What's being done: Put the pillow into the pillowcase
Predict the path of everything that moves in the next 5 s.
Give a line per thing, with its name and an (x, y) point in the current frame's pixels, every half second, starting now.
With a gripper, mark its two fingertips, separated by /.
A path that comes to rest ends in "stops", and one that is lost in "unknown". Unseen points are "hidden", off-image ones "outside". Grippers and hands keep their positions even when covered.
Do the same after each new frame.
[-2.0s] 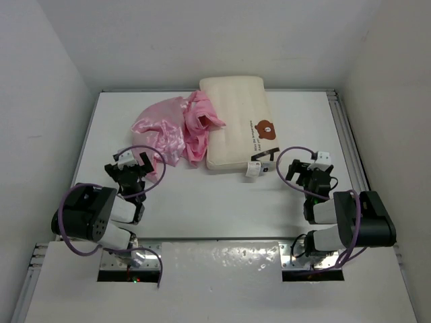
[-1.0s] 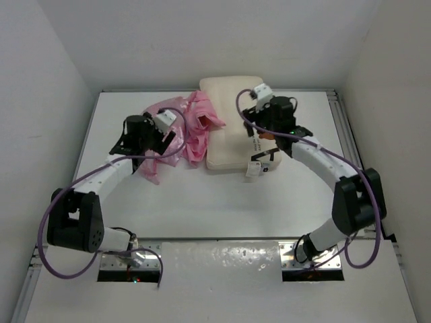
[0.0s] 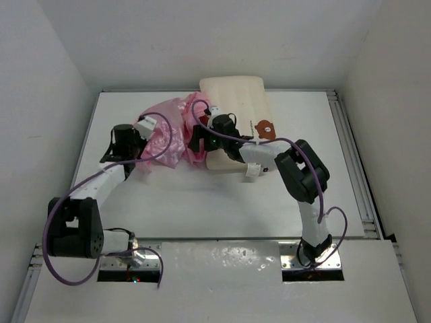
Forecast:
cream pillow with bear print: (239, 123) (239, 123) (240, 125) (240, 126) (240, 126) (240, 126) (247, 128) (260, 131) (271, 133) (270, 135) (264, 157)
pink satin pillowcase: (174, 131) (171, 132) (172, 138) (173, 141) (163, 158) (158, 160) stops
robot's left gripper: (136, 145)/(136, 145) (126, 117)/(126, 117) (102, 95)/(102, 95) (70, 91)/(70, 91) (58, 97)/(89, 97) (163, 123)/(178, 133) (173, 128)/(186, 135) (164, 125)/(164, 125) (161, 112)/(161, 112) stops
robot's right gripper: (190, 145)/(205, 141) (191, 148)/(194, 147) (212, 143)/(212, 143) (231, 141)/(231, 141) (226, 143)/(241, 139) (273, 145)/(292, 155) (269, 146)/(283, 159) (303, 157)/(303, 157) (265, 127)/(289, 126) (244, 129)/(256, 123) (249, 161)/(261, 149)

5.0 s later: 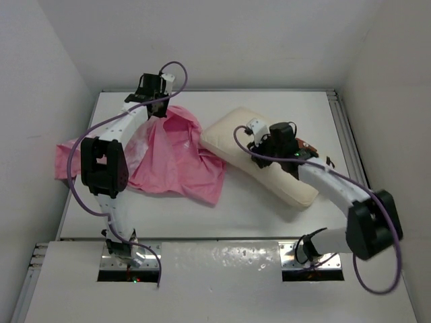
cream pillow with bear print: (264, 156) (264, 168) (268, 176) (264, 175) (243, 171) (231, 164) (231, 165) (231, 165) (234, 154) (237, 141) (234, 129)
pink satin pillowcase: (156, 158) (155, 158) (155, 160) (154, 160) (144, 156) (137, 152) (137, 152) (137, 152) (139, 148) (141, 146) (140, 153)
robot's left gripper: (161, 112)/(161, 112) (161, 109)/(161, 109) (163, 109)/(163, 109) (167, 110)/(167, 110) (177, 119)/(177, 119) (179, 135)/(179, 135) (175, 122)/(176, 122) (151, 134)/(166, 142) (159, 143)/(159, 143) (169, 131)/(169, 131) (191, 143)/(191, 143)
robot's right gripper: (252, 157)/(258, 152) (242, 111)/(259, 102) (239, 133)/(244, 132) (232, 129)/(232, 129) (195, 139)/(195, 139) (208, 109)/(211, 110) (217, 129)/(232, 118) (206, 178)/(213, 156) (207, 162)/(207, 162) (221, 135)/(221, 135) (221, 132)/(221, 132)

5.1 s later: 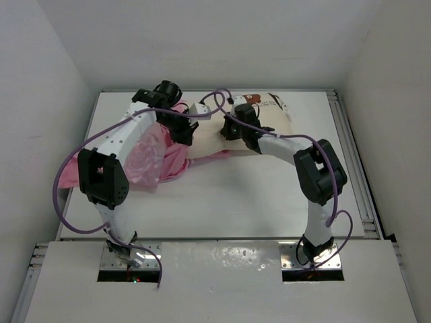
cream pillow with bear print: (234, 128) (234, 124) (232, 129) (234, 139) (231, 148) (228, 162) (230, 171) (229, 173) (228, 177) (225, 170) (224, 167)
pink satin pillowcase: (139, 155) (144, 159) (144, 173) (140, 175) (137, 169) (135, 158) (141, 146) (141, 145) (145, 146) (148, 129) (155, 125)
robot's left gripper: (192, 144)/(192, 144) (194, 148)/(194, 148) (186, 134)/(186, 134) (161, 124)/(179, 132) (175, 131)/(177, 132) (189, 121)/(189, 121) (186, 112)/(196, 119) (199, 119)/(199, 119) (210, 107)/(210, 107) (219, 117)/(221, 118) (188, 114)/(201, 123)
robot's right gripper: (224, 130)/(224, 130) (224, 120)/(224, 120) (216, 144)/(216, 144) (226, 120)/(245, 116) (232, 126)/(246, 124) (227, 166)/(232, 163) (220, 118)/(236, 115) (222, 137)/(222, 137) (214, 140)/(214, 140) (217, 120)/(228, 121) (243, 119)/(246, 118)

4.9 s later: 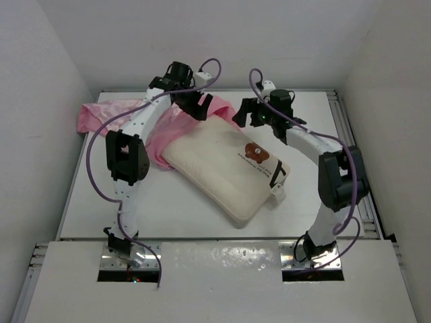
cream pillow with bear print: (224, 167) (224, 167) (218, 160) (215, 153) (213, 150) (214, 149) (219, 136) (218, 132) (211, 137) (210, 138) (204, 144)
pink satin pillowcase: (155, 125) (155, 125) (155, 124) (155, 123) (156, 122) (155, 118) (152, 116) (148, 128) (141, 155) (138, 160) (134, 154)
robot's left gripper: (194, 110)/(206, 119) (190, 123)/(193, 126) (201, 125)/(201, 125) (203, 133)/(205, 137) (169, 130)/(173, 133) (148, 148)/(158, 155) (164, 146)/(164, 146) (194, 143)/(194, 143) (193, 141)/(198, 155) (172, 102)/(190, 110) (185, 114)/(185, 114)
robot's right gripper: (234, 118)/(249, 116) (262, 158)/(280, 165) (254, 166)/(254, 166) (244, 151)/(262, 155) (222, 153)/(232, 144) (200, 179)/(211, 160) (205, 153)/(205, 153) (215, 124)/(215, 124) (210, 146)/(227, 144) (240, 112)/(258, 117) (240, 132)/(241, 132)

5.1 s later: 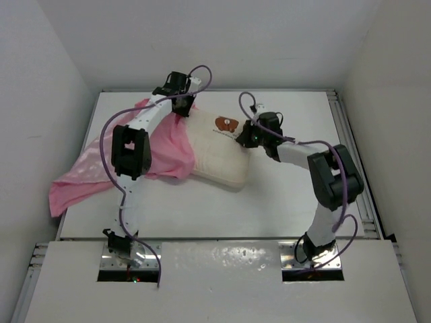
cream pillow with bear print: (203, 145) (197, 166) (194, 165) (193, 147) (196, 141) (197, 145) (197, 145) (201, 145) (214, 142) (210, 129) (194, 112)
pink satin pillowcase: (133, 153) (151, 132) (155, 127) (174, 105) (203, 98) (205, 104) (207, 104) (208, 104) (212, 104) (217, 100) (211, 131)
robot's left gripper: (188, 115)/(188, 115) (211, 110)/(211, 110) (213, 117)/(213, 117) (221, 121)/(221, 121) (222, 125)/(222, 125) (216, 123)/(222, 134) (171, 117)/(172, 117) (164, 138)/(174, 143) (197, 138)/(200, 144) (198, 122)/(198, 122) (177, 89)/(177, 89)
robot's right gripper: (237, 140)/(238, 140) (227, 121)/(245, 114) (213, 161)/(214, 161) (212, 124)/(212, 124) (221, 121)/(221, 121) (226, 127)/(243, 128) (240, 139)/(255, 141) (241, 152)/(248, 154) (239, 154)/(239, 154) (226, 140)/(226, 140) (216, 128)/(222, 133)

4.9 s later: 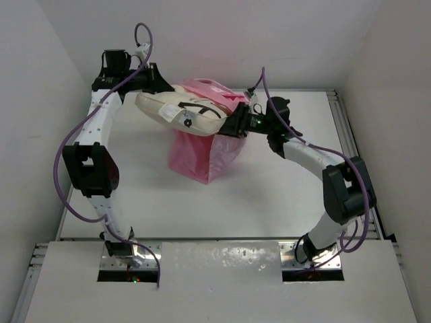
cream pillow with bear print: (192, 111) (215, 121) (225, 131) (226, 131) (230, 120) (235, 109) (231, 103) (232, 103) (232, 103) (235, 104) (231, 113)
pink satin pillowcase: (209, 131) (233, 127) (242, 113) (243, 111) (238, 109) (233, 107) (232, 104) (232, 102) (232, 102) (228, 103) (226, 111)
robot's left gripper: (175, 90)/(175, 90) (194, 104)/(194, 104) (205, 109)/(205, 109) (204, 109)/(204, 109) (203, 107)/(203, 107) (183, 93)/(197, 95) (199, 147)/(202, 159) (226, 136)/(222, 154) (228, 129)/(226, 135) (217, 138)/(217, 138) (217, 121)/(217, 121)
robot's right gripper: (214, 128)/(217, 130) (244, 139)/(259, 131) (221, 143)/(234, 119) (205, 155)/(218, 133) (221, 134)/(221, 134) (241, 103)/(241, 103) (235, 96)/(235, 96) (234, 98)/(234, 98) (233, 99)/(233, 99) (242, 98)/(242, 98) (229, 117)/(229, 117)

